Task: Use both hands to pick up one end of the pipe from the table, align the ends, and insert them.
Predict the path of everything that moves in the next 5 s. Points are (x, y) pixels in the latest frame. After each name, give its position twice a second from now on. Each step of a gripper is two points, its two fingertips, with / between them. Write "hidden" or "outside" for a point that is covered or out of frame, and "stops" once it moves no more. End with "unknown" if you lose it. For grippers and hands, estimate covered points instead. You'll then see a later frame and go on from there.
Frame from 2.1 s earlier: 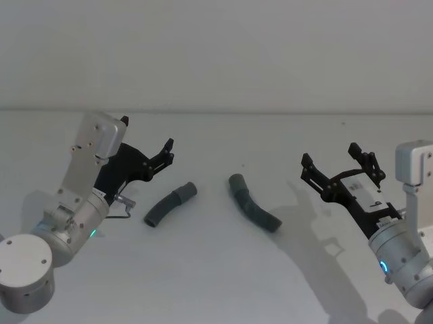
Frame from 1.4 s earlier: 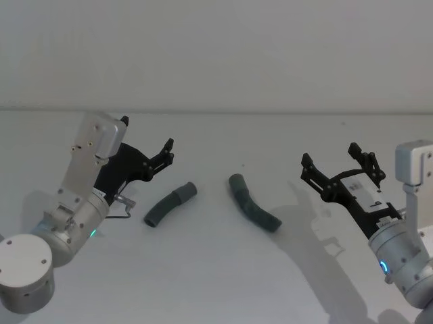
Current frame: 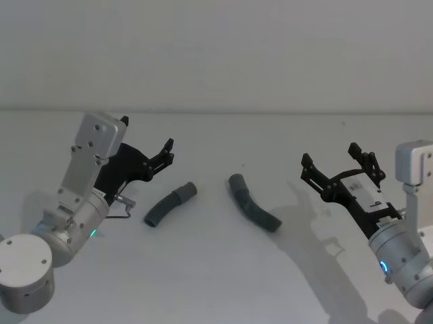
gray hose with white connector: (174, 200) (174, 200) (174, 200) (174, 200) (174, 200) (174, 200) (174, 200) (174, 200) (172, 199) (171, 198) (175, 190)
robot's left gripper: (127, 119)/(170, 142) (130, 119)/(173, 143) (148, 136)/(187, 160) (157, 162)/(192, 185) (158, 176)/(191, 198) (159, 181)/(191, 204) (160, 183)/(192, 205) (163, 186)/(188, 203) (169, 190)/(181, 199) (170, 191)/(181, 198) (173, 184)/(184, 192)
robot's right gripper: (305, 157)/(350, 146) (300, 158)/(343, 145) (283, 168)/(322, 153) (262, 172)/(299, 157) (248, 180)/(284, 166) (237, 203)/(271, 187) (231, 213)/(265, 196) (231, 214)/(257, 201) (238, 212)/(249, 206) (239, 212)/(249, 207) (242, 209)/(252, 204)

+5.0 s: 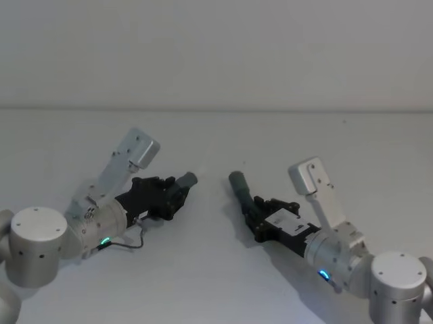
gray hose with white connector: (175, 190) (183, 173) (201, 169) (216, 176) (209, 184) (181, 184) (158, 183) (155, 185) (167, 187) (178, 190) (182, 191)
gray corrugated hose: (252, 205) (271, 187) (278, 191) (286, 203) (308, 219) (324, 223) (315, 210) (305, 204) (296, 201) (286, 199) (277, 196)
robot's left gripper: (173, 184)/(184, 192) (184, 165)/(194, 175) (206, 151)/(214, 166) (221, 158)/(227, 176) (221, 174)/(223, 194) (177, 169)/(181, 187) (154, 168)/(159, 185) (171, 174)/(175, 191) (183, 177)/(187, 195) (188, 178)/(191, 197) (189, 179)/(192, 197)
robot's right gripper: (242, 209)/(252, 204) (258, 193)/(268, 184) (272, 196)/(281, 183) (279, 209)/(285, 195) (310, 233)/(311, 218) (343, 241)/(342, 226) (329, 225)/(327, 210) (306, 214)/(305, 198) (298, 213)/(297, 197) (293, 214)/(292, 198) (291, 213)/(289, 198)

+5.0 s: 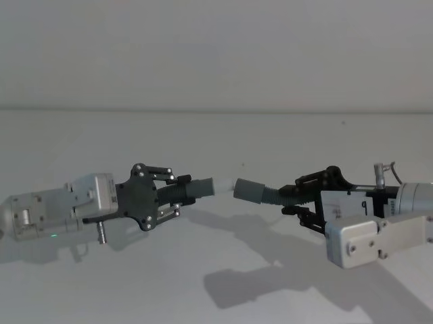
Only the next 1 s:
gray corrugated hose: (277, 196) (273, 192) (270, 190)
robot's right gripper: (291, 213)/(289, 198) (291, 213)/(289, 198) (280, 205)/(278, 190)

